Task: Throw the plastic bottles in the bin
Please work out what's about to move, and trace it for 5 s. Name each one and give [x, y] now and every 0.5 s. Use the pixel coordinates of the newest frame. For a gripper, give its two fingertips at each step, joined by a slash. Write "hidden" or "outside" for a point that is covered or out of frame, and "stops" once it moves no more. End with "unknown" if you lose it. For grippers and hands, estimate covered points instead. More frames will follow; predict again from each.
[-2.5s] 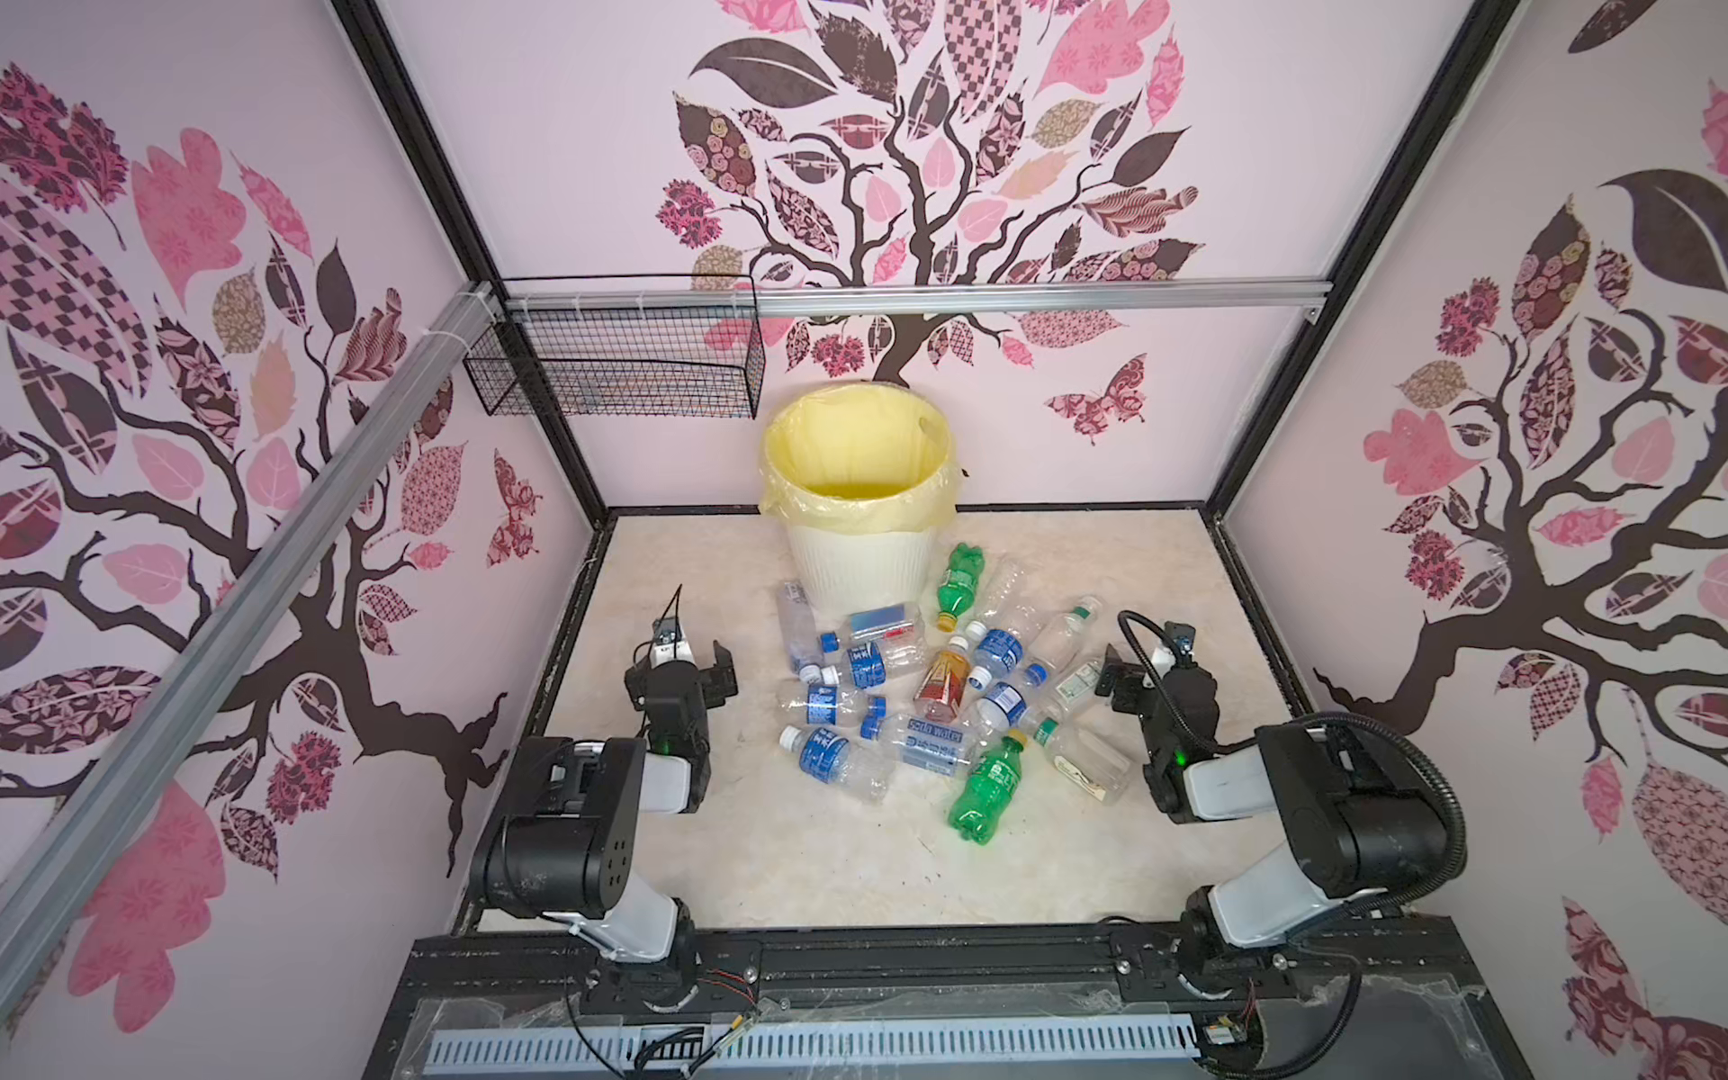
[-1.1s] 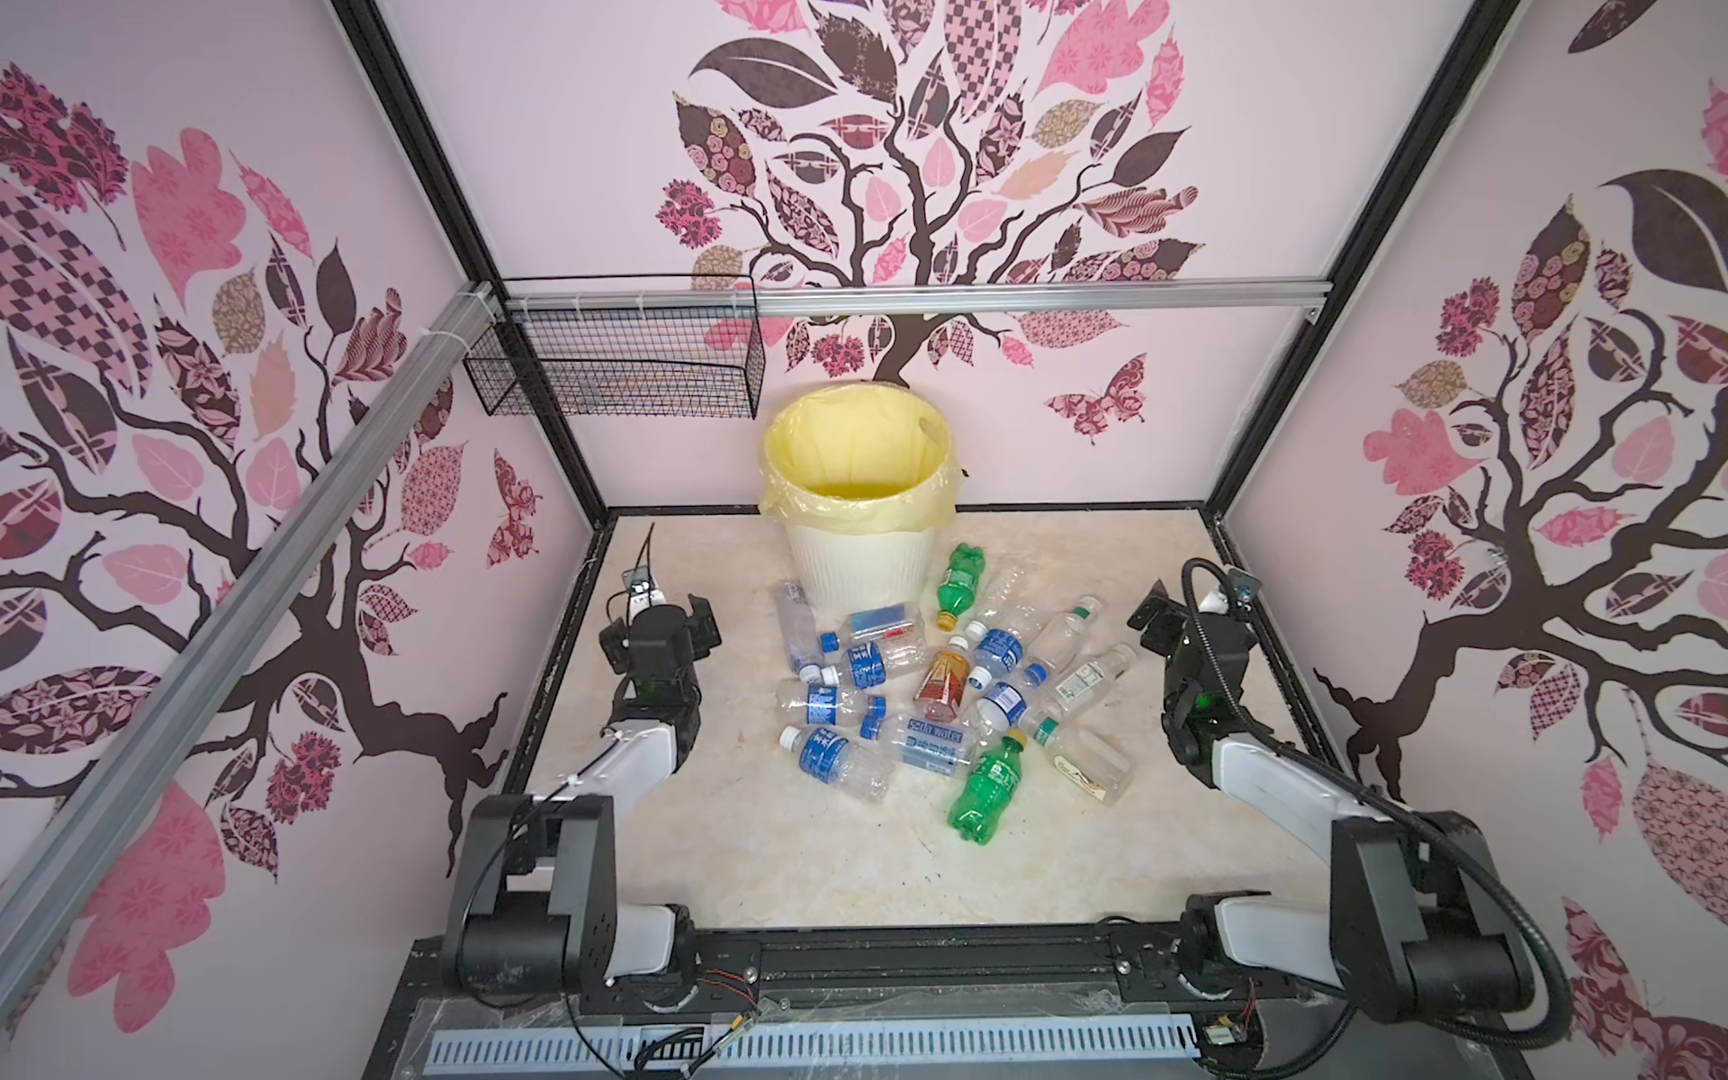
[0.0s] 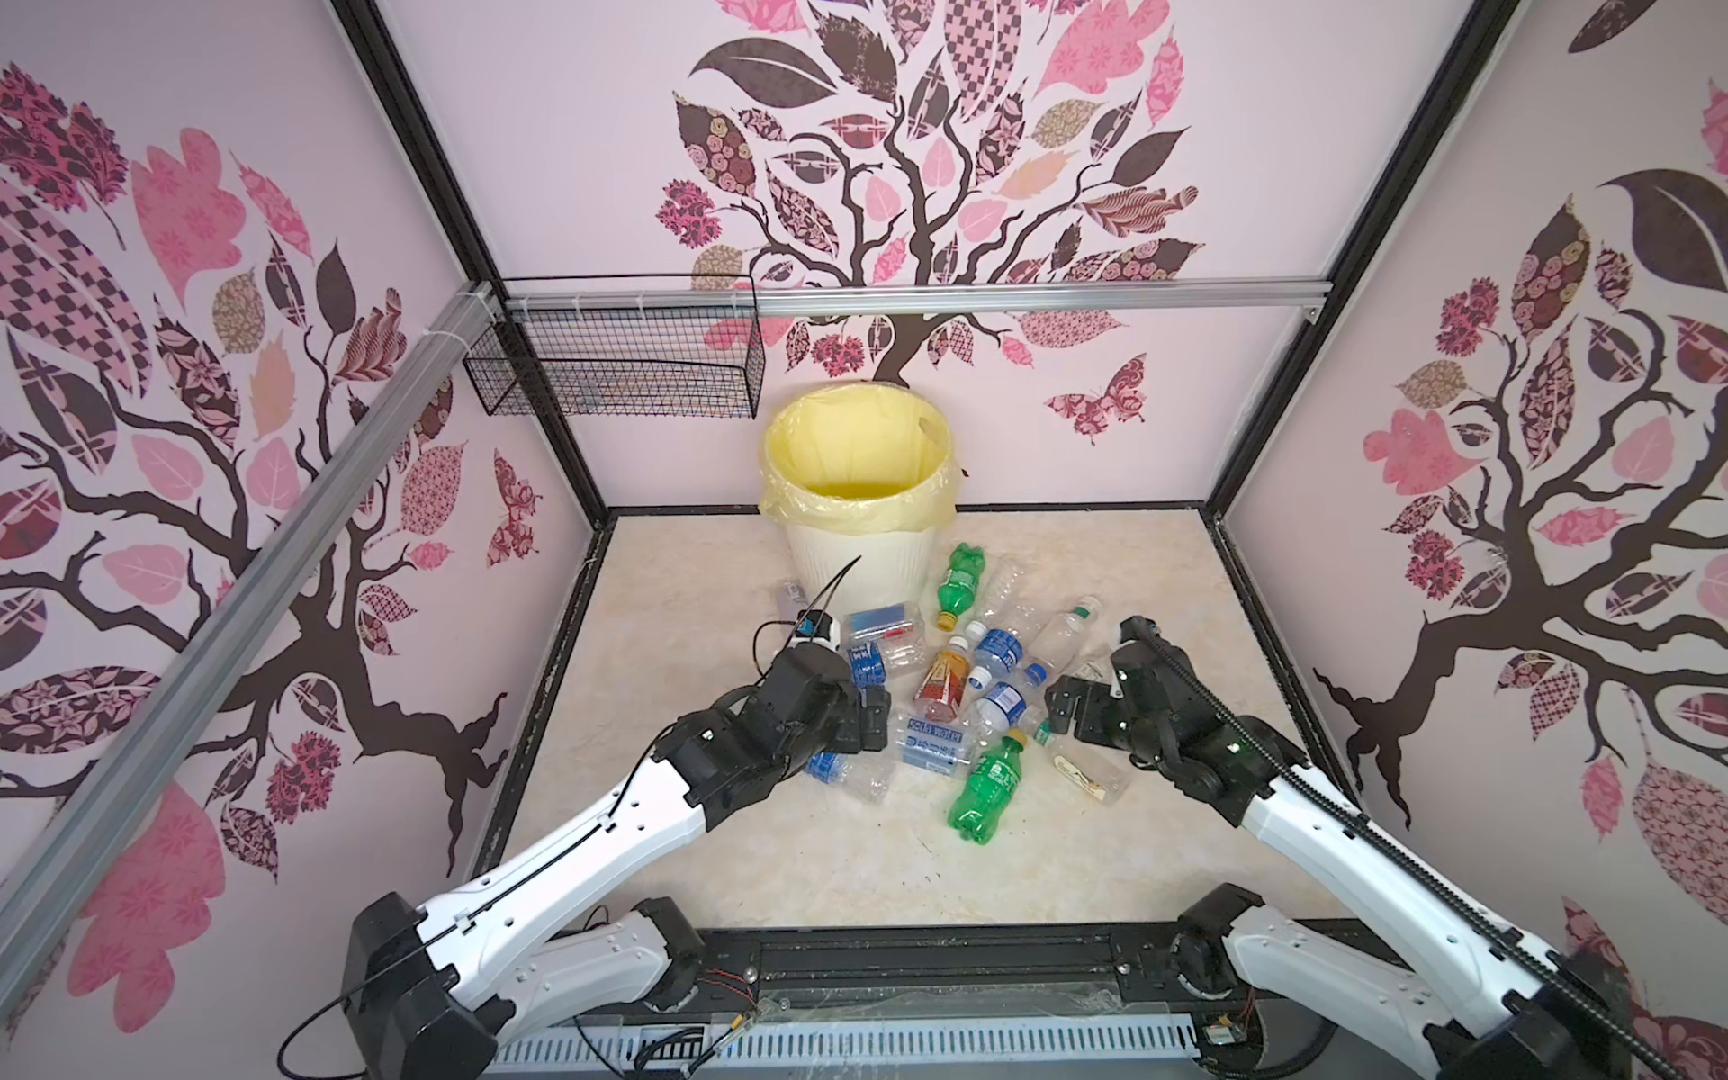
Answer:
green bottle with yellow cap: [988, 788] [988, 788] [990, 790] [999, 793] [993, 742] [971, 607] [951, 389] [975, 254] hidden hidden hidden
robot's left gripper: [819, 697]/[889, 700] [795, 704]/[865, 704] [782, 695]/[855, 699] [776, 691]/[850, 696] [779, 687]/[854, 693] [797, 613]/[876, 626] [796, 534]/[878, 547] [793, 456]/[883, 480] [769, 454]/[859, 474] [772, 481]/[858, 495] [772, 517]/[855, 525]
robot's right gripper: [1046, 695]/[1113, 709] [1000, 775]/[1065, 783] [979, 777]/[1034, 786] [976, 781]/[1018, 788] [986, 776]/[1024, 780] [947, 602]/[986, 598] [922, 390]/[968, 380] [951, 248]/[1005, 238] [857, 362]/[927, 351] [854, 366]/[924, 357] [865, 383]/[935, 377]

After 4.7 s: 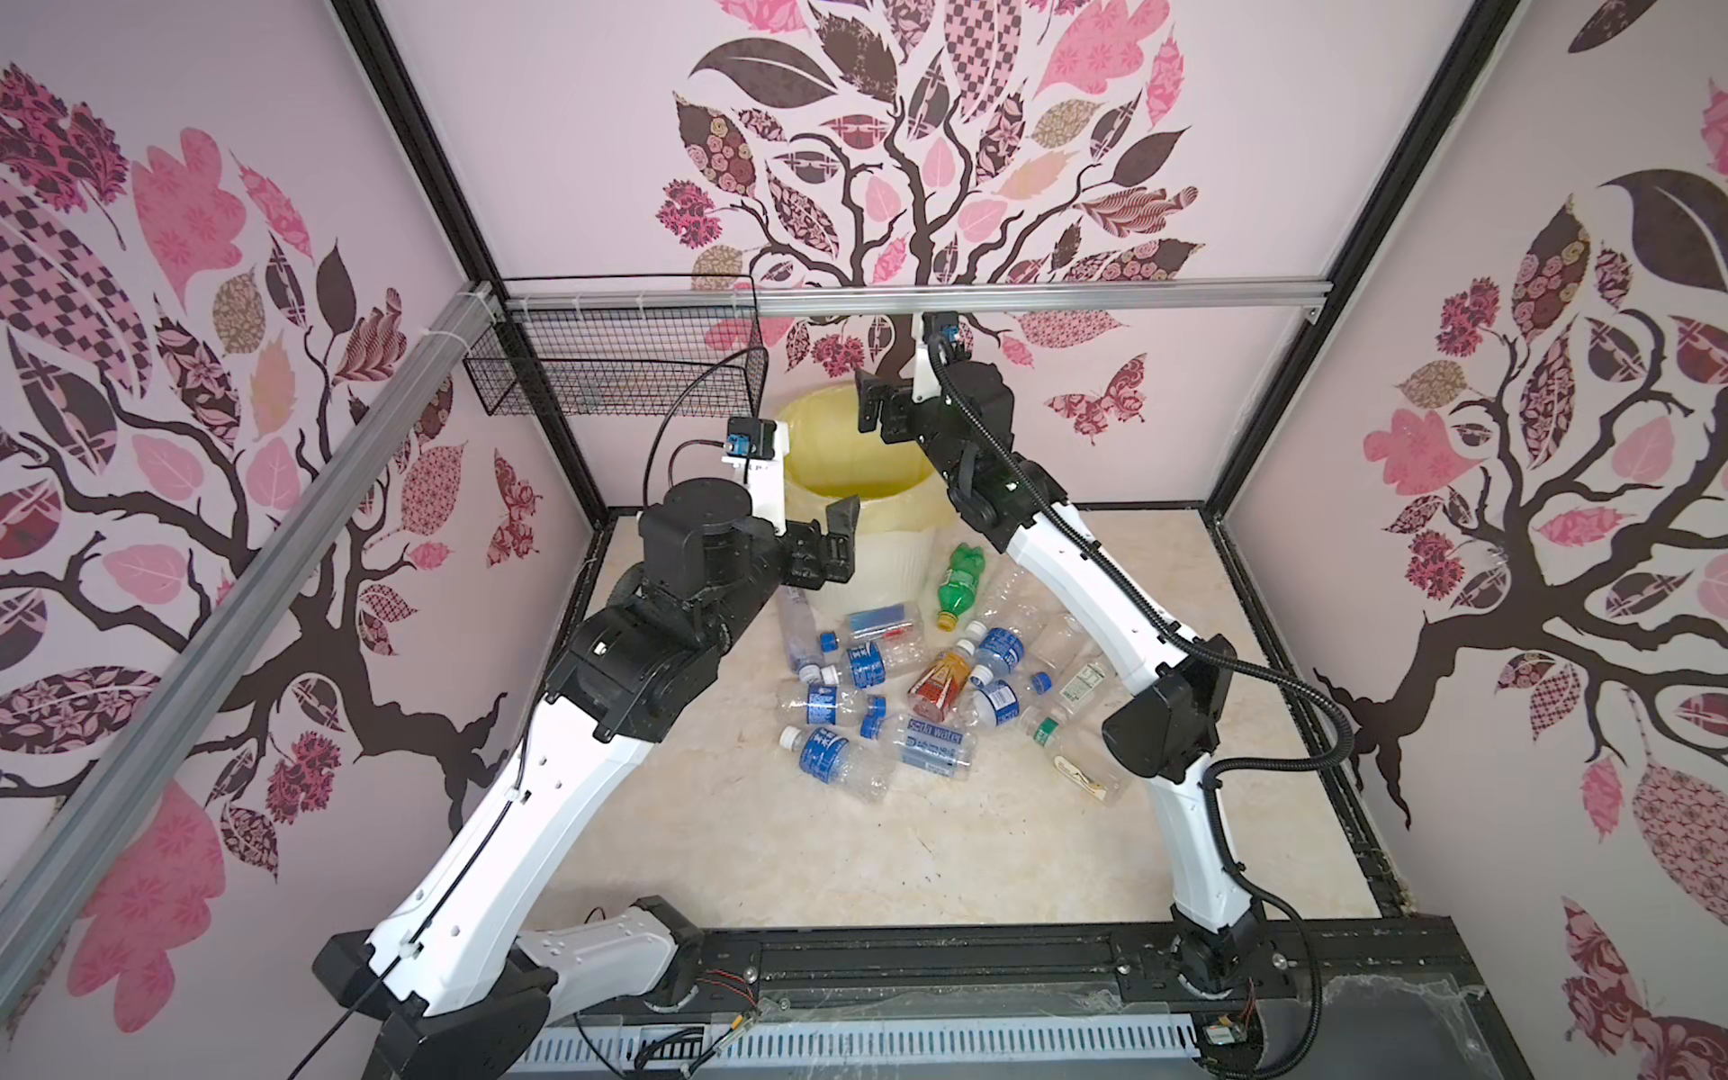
blue-label bottle with white cap: [840, 761] [840, 761] [840, 761] [840, 761] [838, 764] [833, 771] [828, 757] [826, 726] [856, 694] [866, 671] [872, 651]
robot's left gripper: [772, 490]/[857, 502] [760, 547]/[842, 548] [752, 650]/[825, 628] [771, 741]/[832, 702] [790, 782]/[841, 733] [800, 790]/[843, 742] [793, 790]/[822, 758] [808, 717]/[839, 690] [845, 679]/[876, 655] [863, 653]/[894, 630] [841, 642]/[879, 607]
robot's right gripper: [854, 372]/[924, 364] [891, 388]/[965, 384] [961, 538]/[1032, 528] [954, 676]/[1020, 652] [954, 711]/[1017, 683] [947, 733]/[1004, 699] [938, 736]/[995, 705] [920, 740]/[969, 707] [892, 715]/[936, 684] [875, 707]/[910, 682] [874, 694]/[902, 674]

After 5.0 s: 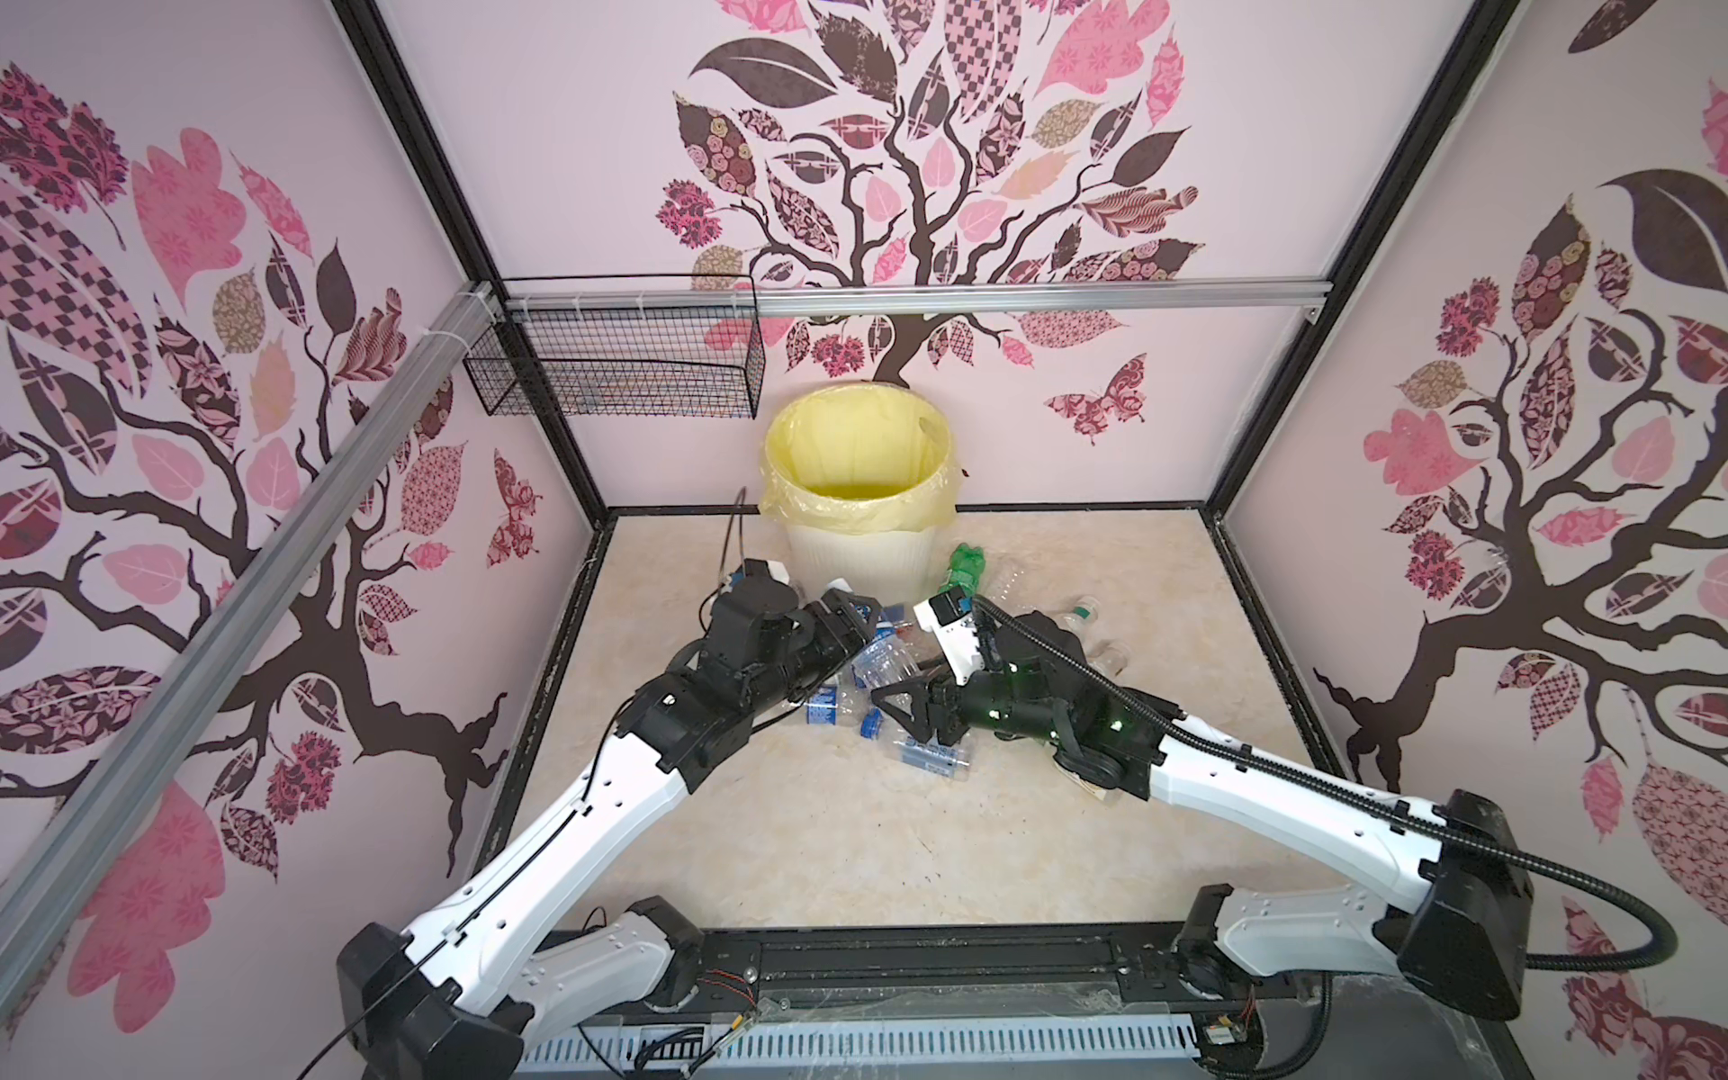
blue-label bottle with white cap: [872, 651] [888, 516] [1002, 295] hidden hidden hidden hidden hidden hidden hidden hidden
robot's left gripper: [841, 642]/[879, 607] [800, 598]/[841, 554] [806, 558]/[852, 515] [809, 546]/[861, 500] [781, 545]/[830, 496] [799, 596]/[849, 553] [828, 633]/[876, 598] [863, 673]/[912, 643] [875, 692]/[924, 663] [876, 717]/[927, 689] [883, 716]/[933, 689]
robot's right gripper: [874, 694]/[902, 674] [887, 575]/[923, 556] [988, 361]/[1042, 345] [857, 407]/[929, 378] [910, 358]/[983, 347] [964, 491]/[1035, 479] [1021, 657]/[1090, 654] [1058, 715]/[1127, 721] [1050, 728]/[1117, 737] [1037, 746]/[1100, 757] [1042, 760]/[1100, 774]

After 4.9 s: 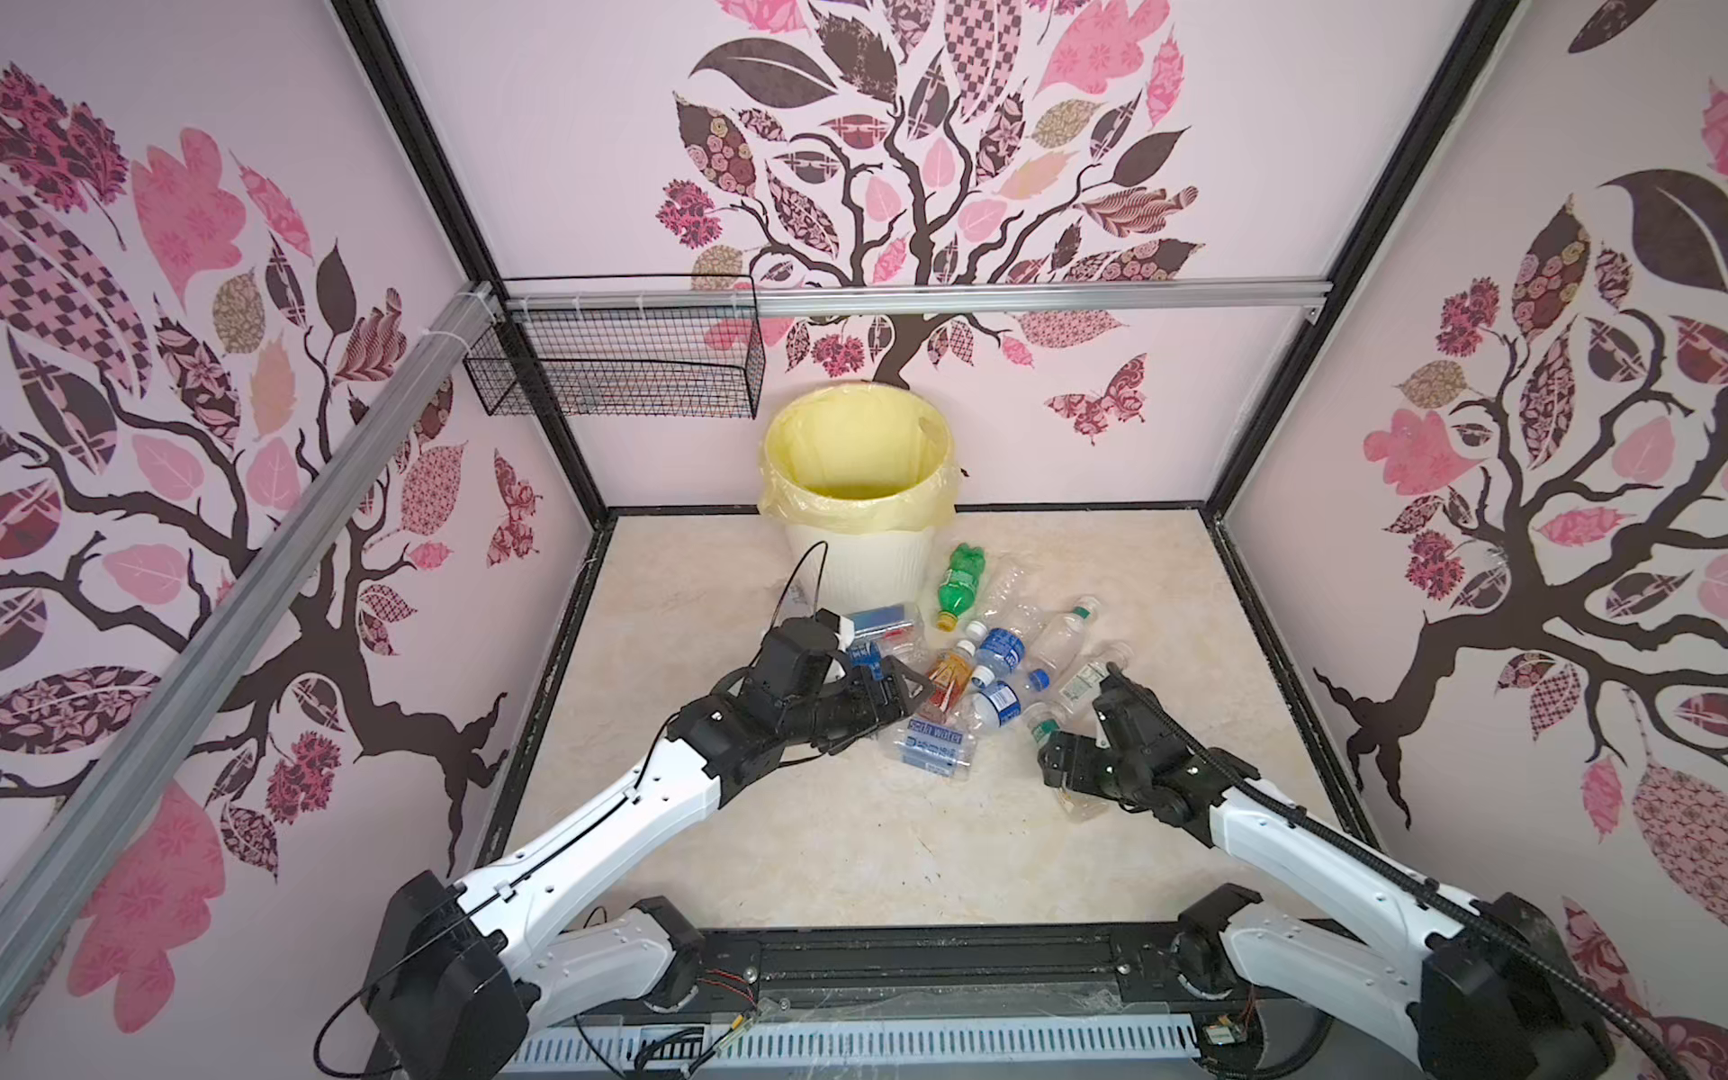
clear bottle with cream label: [1069, 769] [1067, 769] [1066, 769] [1064, 765] [1044, 746] [1017, 722] [990, 698] [974, 692] [962, 694] [944, 683] [911, 645]
robot's left gripper: [881, 717]/[932, 690] [884, 715]/[934, 689] [887, 720]/[938, 693] [886, 724]/[937, 696] [888, 709]/[941, 679] [903, 696]/[954, 665] [921, 660]/[968, 630] [934, 647]/[969, 624] [944, 639]/[965, 626] [935, 636]/[957, 623] [883, 596]/[905, 583]
robot's right gripper: [1040, 756]/[1100, 770] [1033, 774]/[1089, 785] [1042, 776]/[1082, 784] [1041, 777]/[1077, 784] [1042, 747]/[1077, 752] [1020, 705]/[1053, 707] [981, 712]/[1012, 706] [964, 706]/[994, 697] [954, 709]/[983, 700] [948, 708]/[981, 697] [948, 686]/[1004, 664]

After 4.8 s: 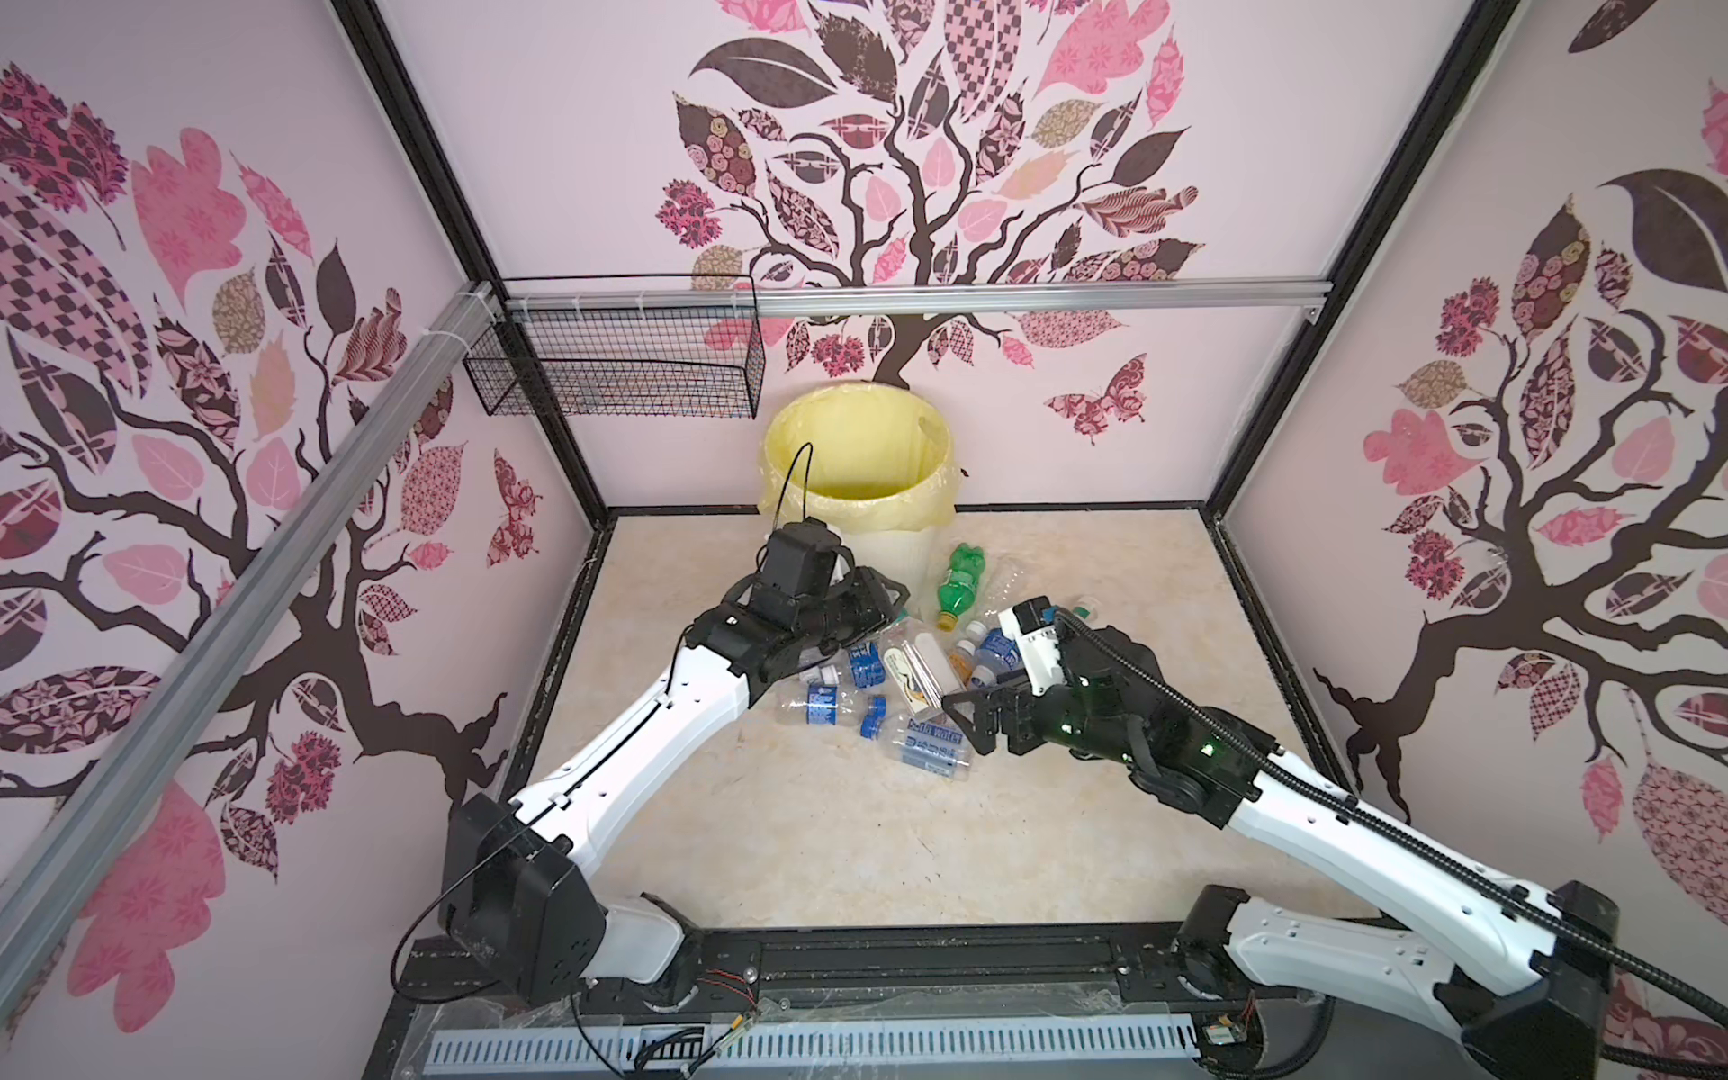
clear bottle with cream label: [915, 661] [903, 611] [864, 445] [864, 479] hidden hidden hidden hidden hidden hidden hidden
clear bottle with white-green label: hidden hidden [1091, 683] [1091, 683] [1091, 683] hidden [1091, 683] [1091, 683] [1091, 683] [1096, 678] [1075, 648]
robot's left gripper: [885, 607]/[906, 594] [864, 552]/[888, 540] [800, 367]/[833, 356] [800, 330]/[871, 311] [787, 368]/[866, 349] [806, 540]/[873, 520] [876, 651]/[937, 639] [908, 674]/[968, 666] [908, 683]/[967, 674] stops
robot's right gripper: [943, 702]/[997, 681] [964, 659]/[1024, 635] [976, 595]/[1045, 567] [987, 563]/[1057, 541] [981, 581]/[1048, 561] [983, 676]/[1046, 657] [1069, 662]/[1136, 683] [1062, 669]/[1125, 693] [1054, 678]/[1109, 700] [1074, 698]/[1113, 712] [1074, 681]/[1111, 693]

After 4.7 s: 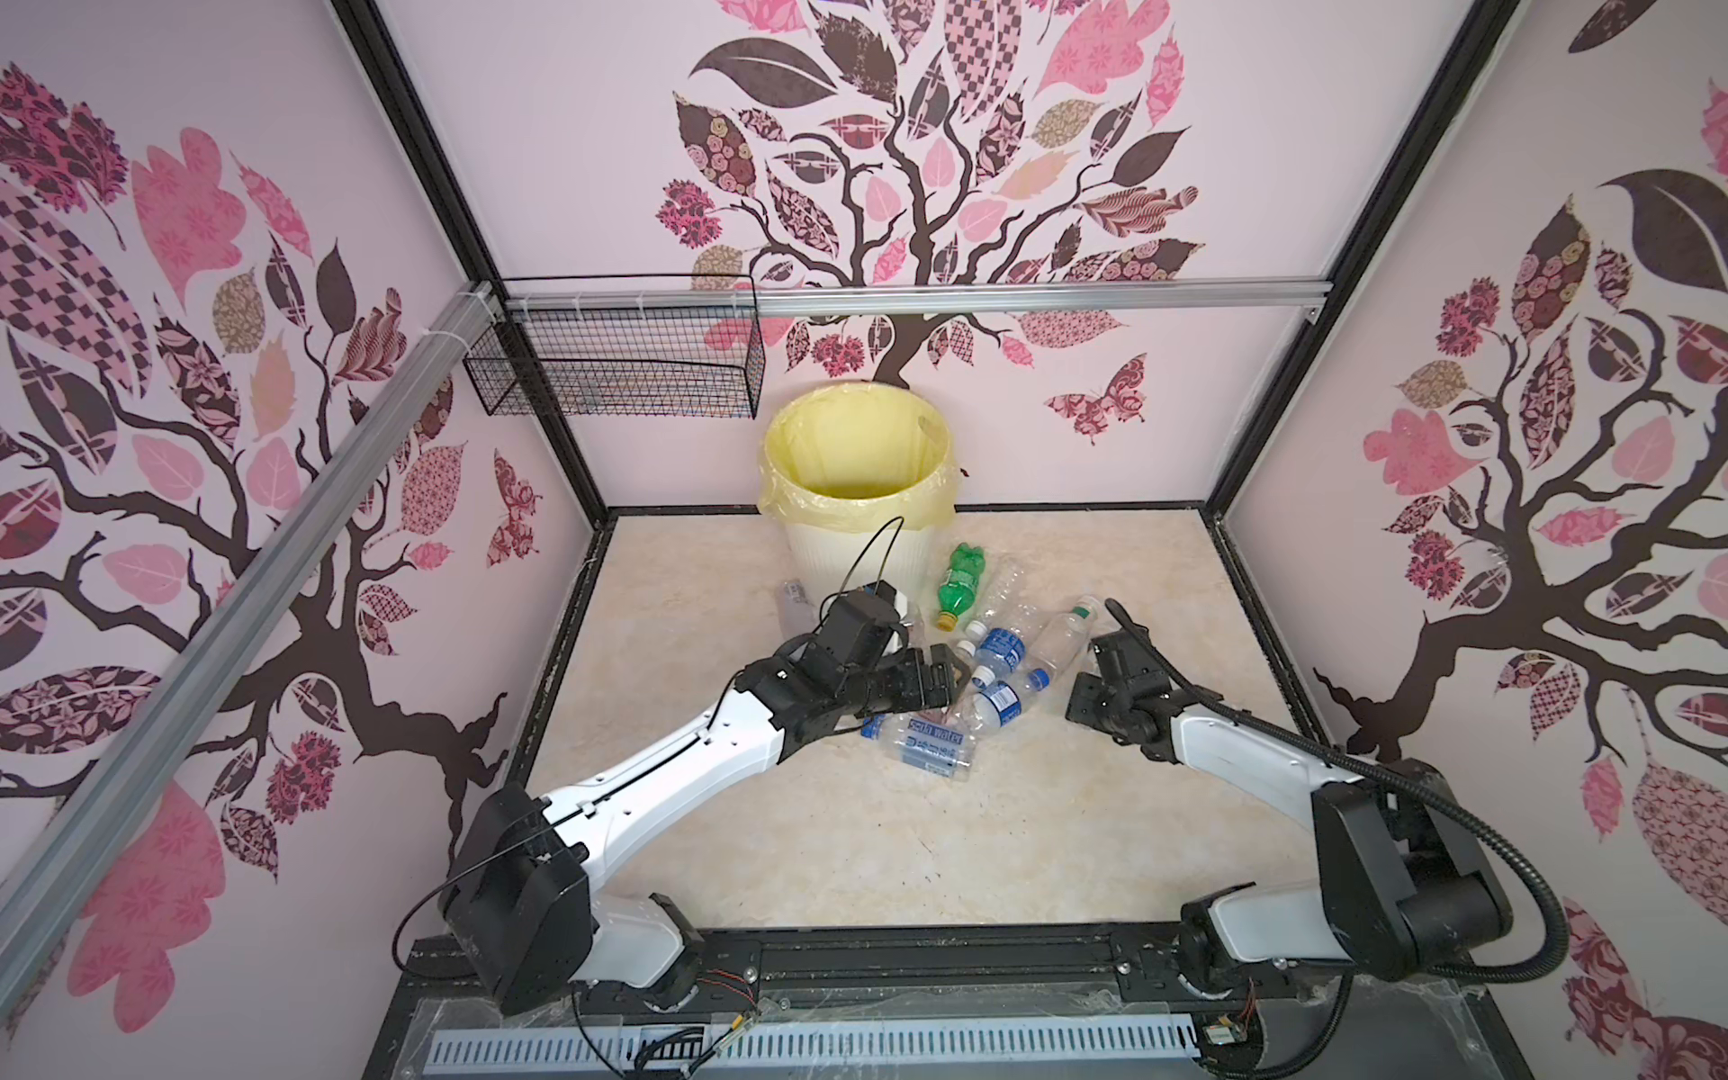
clear bottle with white-green label: [1099, 675] [1060, 630] [1024, 593] [999, 594] [982, 613] [956, 602] [924, 571] [870, 435] [815, 318] [837, 448] hidden
robot's left gripper: [909, 685]/[969, 675] [901, 669]/[964, 663] [897, 601]/[956, 584] [928, 586]/[975, 566] [939, 568]/[978, 552] [950, 567]/[971, 557] [902, 525]/[927, 516] [826, 380]/[860, 373] [754, 229]/[799, 222] [791, 343]/[867, 329] [789, 331]/[874, 318]
robot's right gripper: [1074, 697]/[1112, 710] [1067, 666]/[1102, 677] [1008, 642]/[1040, 637] [990, 646]/[1020, 635] [964, 662]/[993, 648] [957, 659]/[986, 645] [955, 617]/[1011, 602] [952, 540]/[1014, 531] [953, 539]/[1017, 528] [950, 556]/[1012, 547] [951, 567]/[1013, 561]

